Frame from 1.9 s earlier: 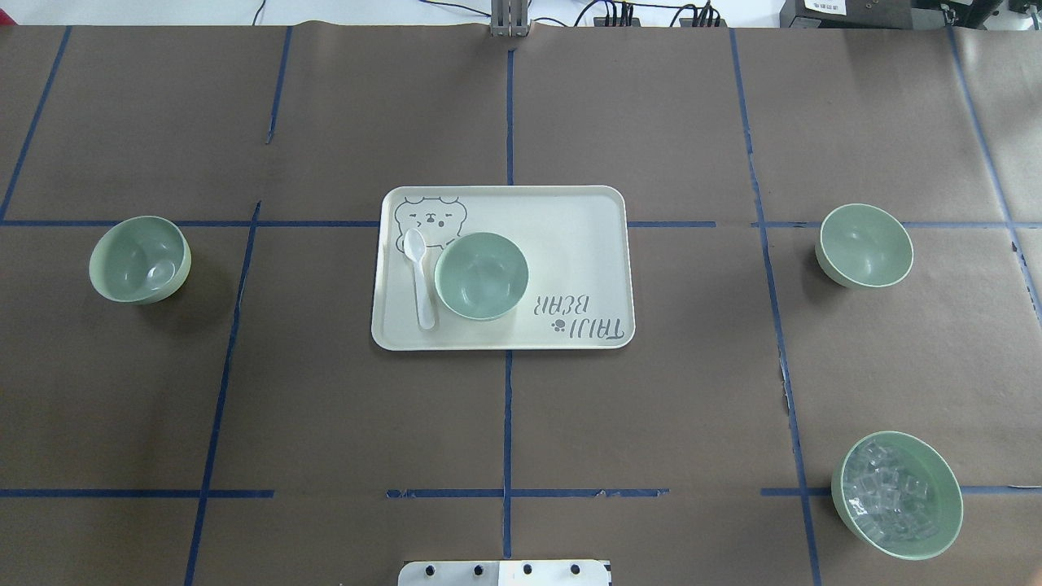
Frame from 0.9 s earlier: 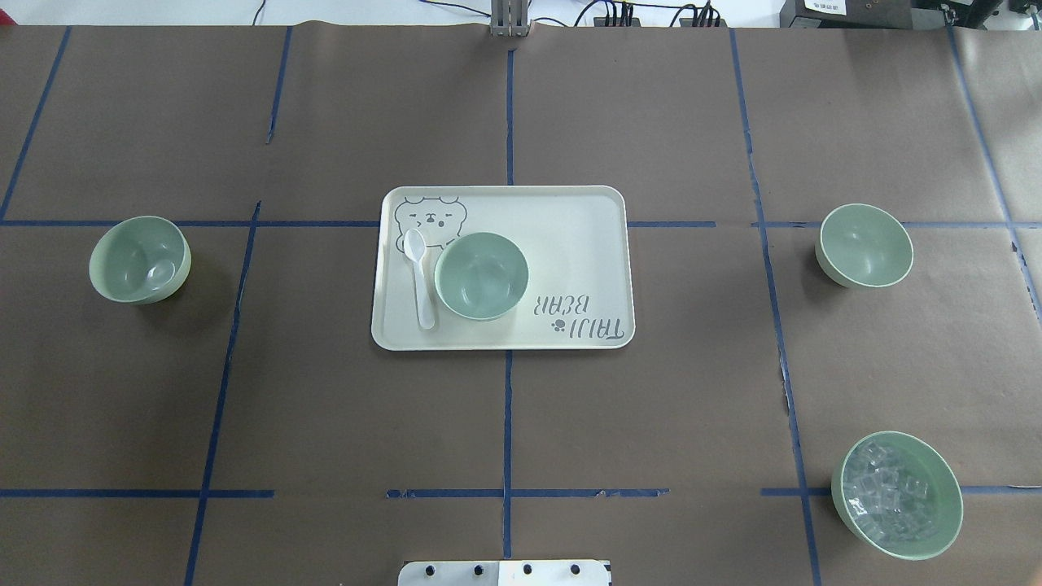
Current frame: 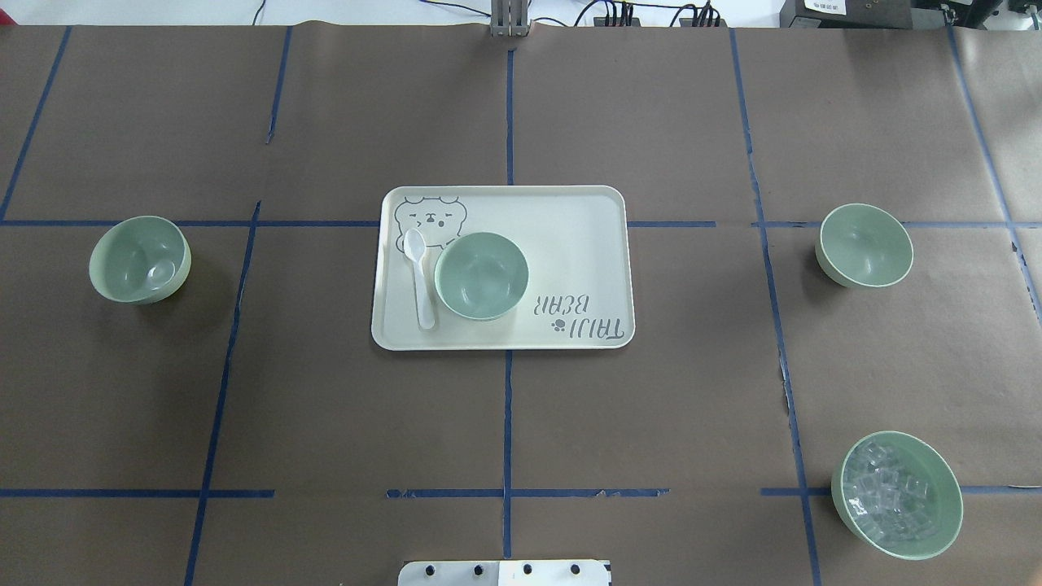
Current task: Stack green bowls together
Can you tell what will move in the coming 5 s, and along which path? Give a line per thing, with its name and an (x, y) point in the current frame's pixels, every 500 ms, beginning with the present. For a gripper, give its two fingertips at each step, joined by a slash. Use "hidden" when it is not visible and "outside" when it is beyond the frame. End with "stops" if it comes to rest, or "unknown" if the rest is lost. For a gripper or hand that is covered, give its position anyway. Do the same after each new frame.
small green bowl: (140, 260) (140, 260) (140, 260) (140, 260) (138, 267) (108, 246) (104, 228) (118, 211) (200, 168) (314, 165) (425, 196)
small green bowl: (865, 246) (865, 246) (865, 246) (865, 246) (865, 246) (865, 246) (865, 246) (863, 247) (859, 228) (859, 188) (860, 155)
robot's left gripper: outside outside/(47, 224) (47, 242)/(103, 244) (84, 265)/(135, 264) (107, 272)/(119, 272) (80, 257)/(82, 257) (76, 243)/(79, 242) (88, 227)/(90, 227) (148, 186)/(151, 185) (279, 189)/(281, 188) (393, 220)/(396, 219)
robot's right gripper: outside (994, 215)/outside (967, 219)/(1027, 218) (937, 221)/(994, 222) (921, 231)/(977, 231) (899, 242)/(955, 239) (881, 249)/(933, 245) (885, 253)/(900, 252) (882, 235)/(885, 235) (884, 195)/(886, 195) (886, 162)/(889, 162)

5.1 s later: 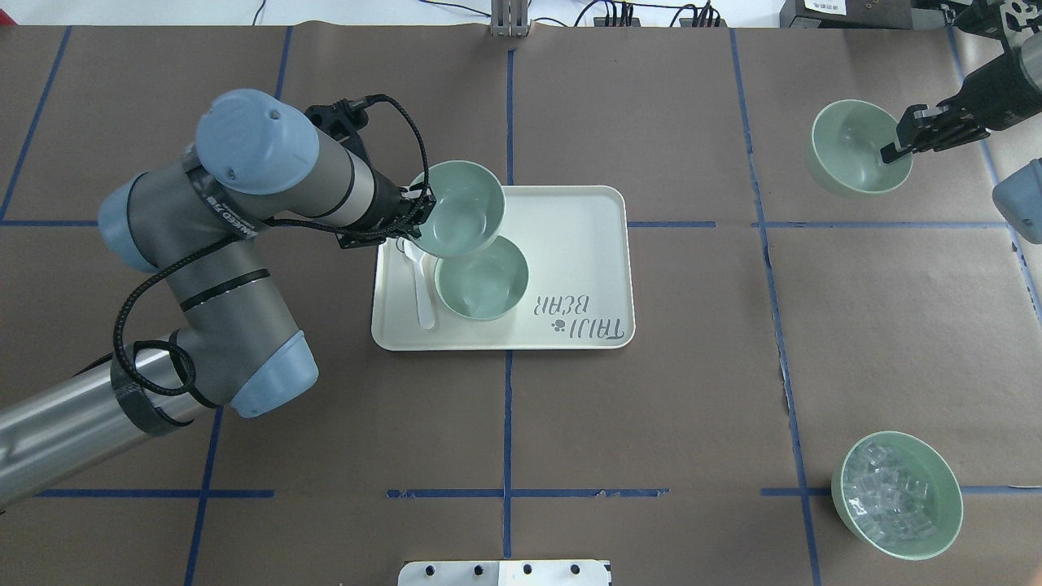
small green bowl: (454, 208) (478, 241) (482, 258) (484, 273) stops
small green bowl: (860, 148) (851, 132) (847, 129) (841, 126) (812, 119) (655, 158) (536, 214) (499, 235) (484, 248) (484, 255) (484, 262)
robot's left gripper: (411, 232)/(414, 231) (435, 261)/(438, 260) (440, 274)/(442, 272) (427, 283)/(449, 275) (365, 249)/(427, 232) (268, 188)/(335, 179) (154, 154)/(223, 154) (94, 141)/(163, 146) (82, 139)/(151, 145) (79, 137)/(148, 143) (58, 139)/(127, 146)
robot's right gripper: (884, 157)/(886, 157) (874, 143)/(877, 144) (873, 141)/(875, 142) (867, 138)/(869, 139) (786, 134)/(789, 135) (667, 180)/(670, 180) (568, 231)/(571, 232) (532, 246)/(535, 246) (525, 255)/(529, 255) (505, 250)/(547, 255) (533, 220)/(595, 230)

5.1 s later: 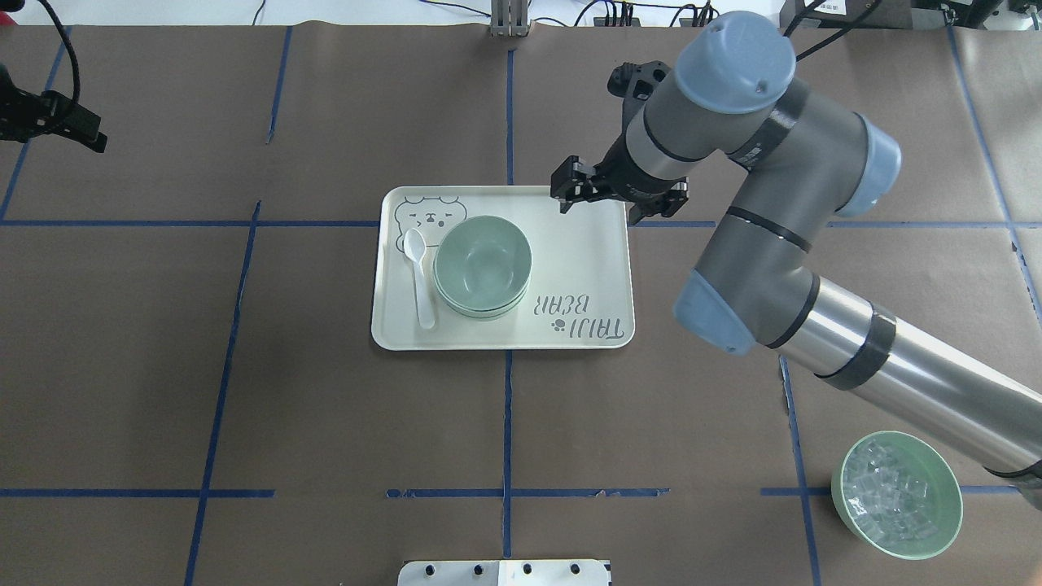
robot's left gripper: (35, 140)/(104, 149) outside outside outside outside outside outside outside outside stops
robot's right gripper: (567, 208)/(630, 218) (711, 192)/(773, 192) (915, 196)/(972, 185) outside outside outside outside outside outside stops

